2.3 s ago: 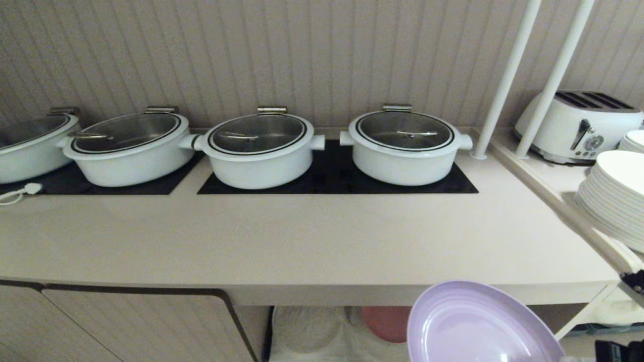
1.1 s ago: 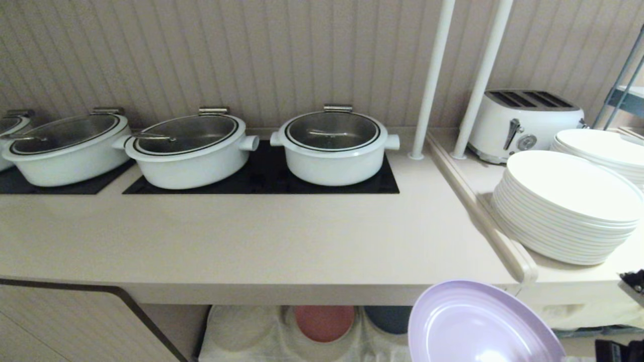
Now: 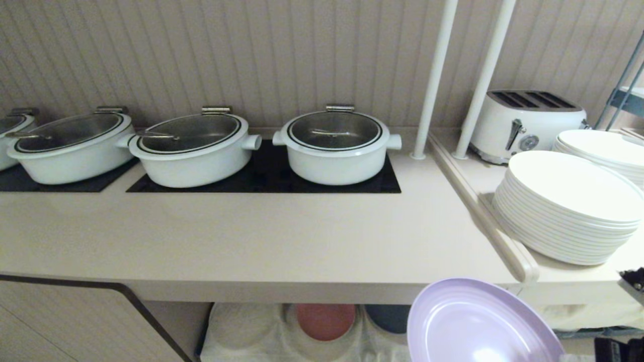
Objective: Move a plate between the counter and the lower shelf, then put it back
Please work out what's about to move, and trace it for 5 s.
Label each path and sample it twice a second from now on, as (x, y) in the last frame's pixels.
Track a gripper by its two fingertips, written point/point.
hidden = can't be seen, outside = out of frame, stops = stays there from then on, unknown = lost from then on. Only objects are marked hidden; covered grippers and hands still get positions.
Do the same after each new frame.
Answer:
purple plate: (486, 344) (476, 333) (454, 297) (432, 260) (412, 226) (410, 219) (407, 212) (408, 208) (412, 217) (415, 227) (415, 230)
robot's right gripper: outside (553, 353)/(555, 354) (523, 315)/(525, 316) (484, 269)/(486, 270) (458, 239)/(460, 239) (447, 224)/(449, 225) (446, 222)/(447, 223) (449, 219)/(450, 220) (457, 226)/(459, 226) (461, 233)/(462, 234) (460, 235)/(462, 235)

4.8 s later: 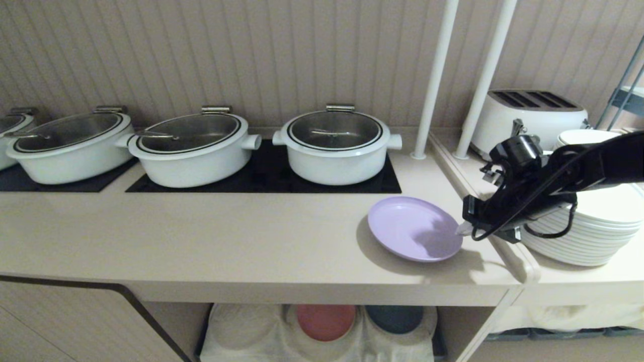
robot's right gripper: (461, 235)/(462, 235) (458, 234)/(465, 237) (450, 229)/(478, 243) (465, 206)/(504, 222) (497, 205)/(514, 203) (567, 179)/(569, 178) outside outside outside outside outside

